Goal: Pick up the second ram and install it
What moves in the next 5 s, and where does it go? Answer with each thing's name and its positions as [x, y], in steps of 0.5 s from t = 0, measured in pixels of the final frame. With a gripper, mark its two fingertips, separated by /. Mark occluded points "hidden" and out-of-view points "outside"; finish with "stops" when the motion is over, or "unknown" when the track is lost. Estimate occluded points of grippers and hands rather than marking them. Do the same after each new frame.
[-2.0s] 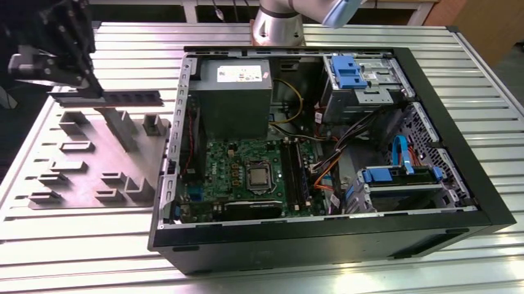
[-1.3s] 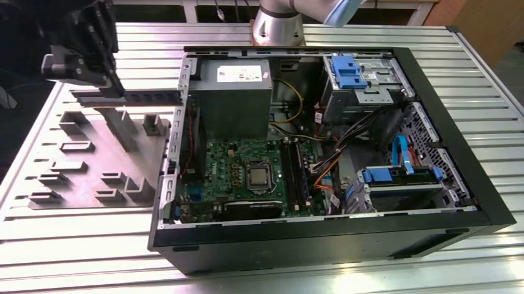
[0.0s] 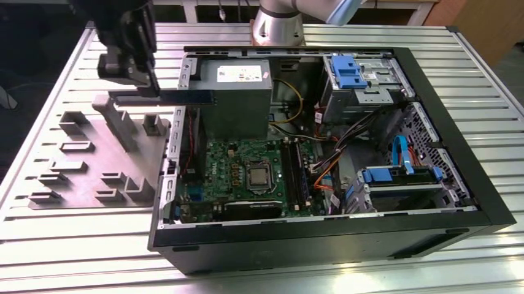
blue RAM stick: [163, 98] [177, 97] [191, 97] [206, 97] [222, 97] [238, 97] [252, 97] [256, 100] [260, 103] [264, 106] [267, 108]
gripper: [152, 106]/[152, 107] [166, 105]/[166, 106] [179, 105]/[179, 106] [194, 104]/[194, 105] [210, 104]/[210, 105] [226, 103]/[226, 104] [243, 103]/[243, 103] [253, 102]/[253, 103] [253, 104]/[253, 105] [255, 109]/[255, 109] [257, 114]/[257, 114]

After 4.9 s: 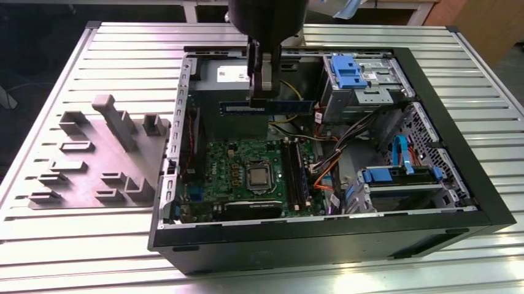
blue RAM stick: [267, 108] [267, 111] [266, 114] [266, 117] [266, 121] [265, 124] [265, 128] [265, 131] [264, 134] stops
gripper: [257, 113]/[257, 113] [257, 117]/[257, 118] [257, 120]/[257, 121] [257, 123]/[257, 124] [257, 126]/[257, 127] [257, 130]/[257, 131] [257, 133]/[257, 134] [257, 136]/[257, 137] [257, 140]/[257, 140] stops

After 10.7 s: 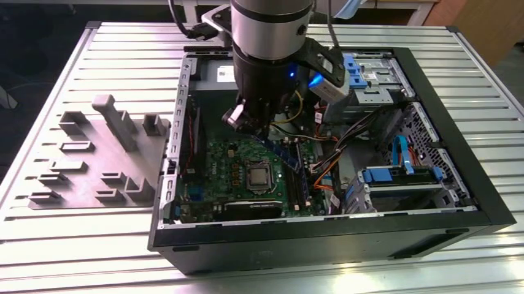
gripper: [261, 143]/[261, 143] [262, 143]/[261, 143] [263, 144]/[262, 144] [263, 144]/[262, 144] [264, 145]/[263, 145] [264, 146]/[263, 146] [265, 146]/[264, 147] [265, 147]/[264, 147] [265, 148]/[265, 148] [268, 148]/[267, 148] [274, 148]/[273, 148]

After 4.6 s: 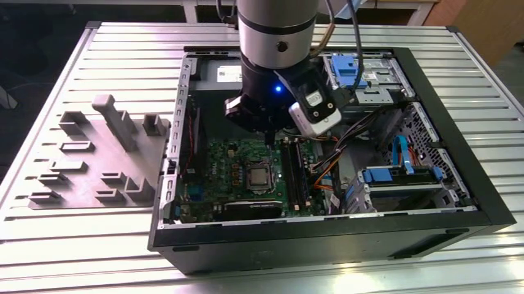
blue RAM stick: [271, 145] [276, 145] [280, 146] [285, 147] [290, 148] [292, 150] [294, 152] [294, 153] [295, 154] stops
gripper: [269, 148]/[269, 148] [275, 148]/[274, 148] [281, 148]/[280, 148] [285, 148]/[284, 148] [288, 148]/[287, 148] [291, 149]/[291, 149] [292, 151]/[292, 151] [293, 152]/[292, 152] stops

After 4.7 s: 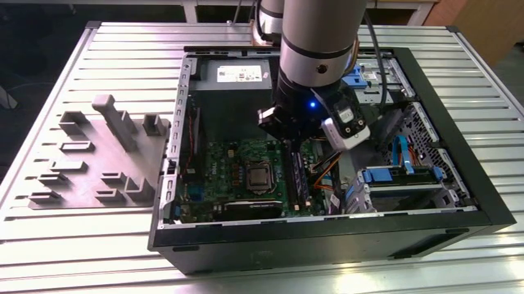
blue RAM stick: [296, 157] [297, 159] [297, 160] [297, 161] [297, 162] [297, 164] [296, 166] stops

